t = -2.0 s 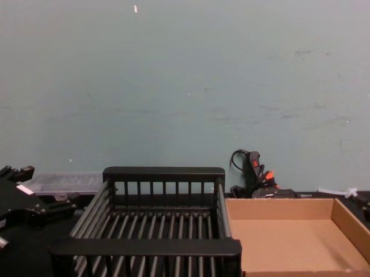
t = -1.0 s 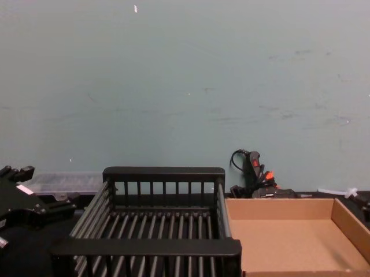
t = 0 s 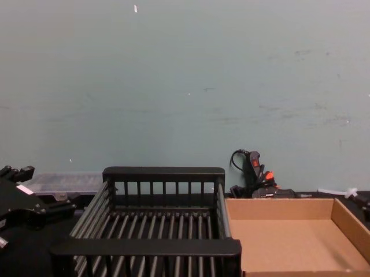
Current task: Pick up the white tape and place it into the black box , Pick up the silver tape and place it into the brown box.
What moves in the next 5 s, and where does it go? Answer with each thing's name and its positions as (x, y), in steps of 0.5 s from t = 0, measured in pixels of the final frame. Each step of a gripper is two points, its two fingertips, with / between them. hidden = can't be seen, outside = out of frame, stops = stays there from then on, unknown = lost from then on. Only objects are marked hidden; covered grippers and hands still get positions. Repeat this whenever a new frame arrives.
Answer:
right gripper: (354, 199)/(369, 170) (356, 200)/(369, 171) (363, 209)/(369, 179) outside outside outside outside outside outside outside outside

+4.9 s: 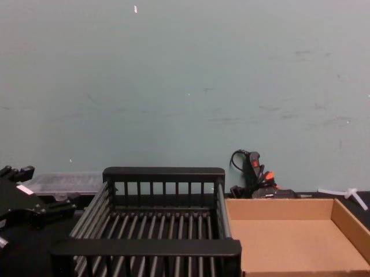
silver tape roll: hidden hidden hidden hidden (343, 235) (325, 203) (310, 208) (307, 221) (309, 223) (311, 240) (311, 240)
right gripper: outside outside outside outside outside (333, 187)/(341, 181) (317, 193)/(325, 186) (313, 206)/(321, 199) (314, 208)/(322, 201) (303, 214)/(331, 197) (308, 220)/(339, 199)

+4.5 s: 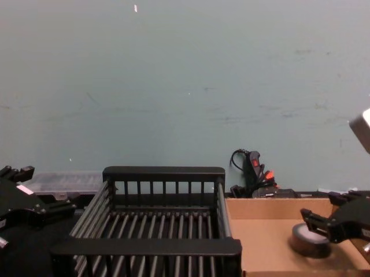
right gripper: (303, 214)/(331, 197) (308, 220)/(339, 199) (313, 225)/(348, 201) (318, 233)/(354, 207) (322, 250)/(353, 232) (326, 266)/(353, 257) (304, 276)/(330, 269) outside outside outside outside

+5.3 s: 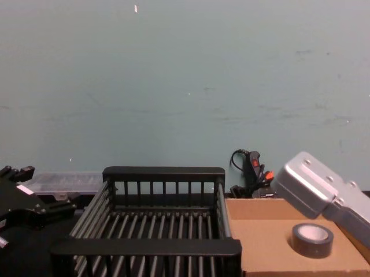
white tape roll: hidden hidden hidden hidden hidden (231, 262) (209, 221) (189, 202) (177, 199) (176, 208) (179, 219)
right gripper: outside outside outside outside (259, 276)/(267, 276) (247, 243)/(254, 236) (223, 195)/(230, 186) (203, 179)/(209, 172) (190, 179)/(196, 173) (188, 186)/(195, 179) (184, 190)/(199, 177)

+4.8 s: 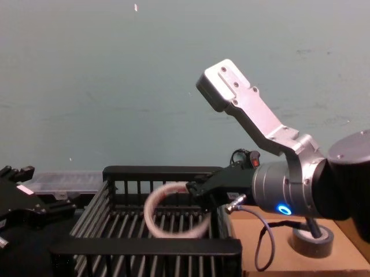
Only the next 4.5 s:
white tape roll: (177, 212) (183, 233) (186, 242) stops
right gripper: (187, 188)/(196, 178) (178, 195)/(204, 174) (186, 193)/(219, 165) (204, 185)/(239, 153) (254, 180)/(297, 150) (304, 200)/(346, 164) (314, 212)/(355, 175) (315, 221)/(355, 185) stops

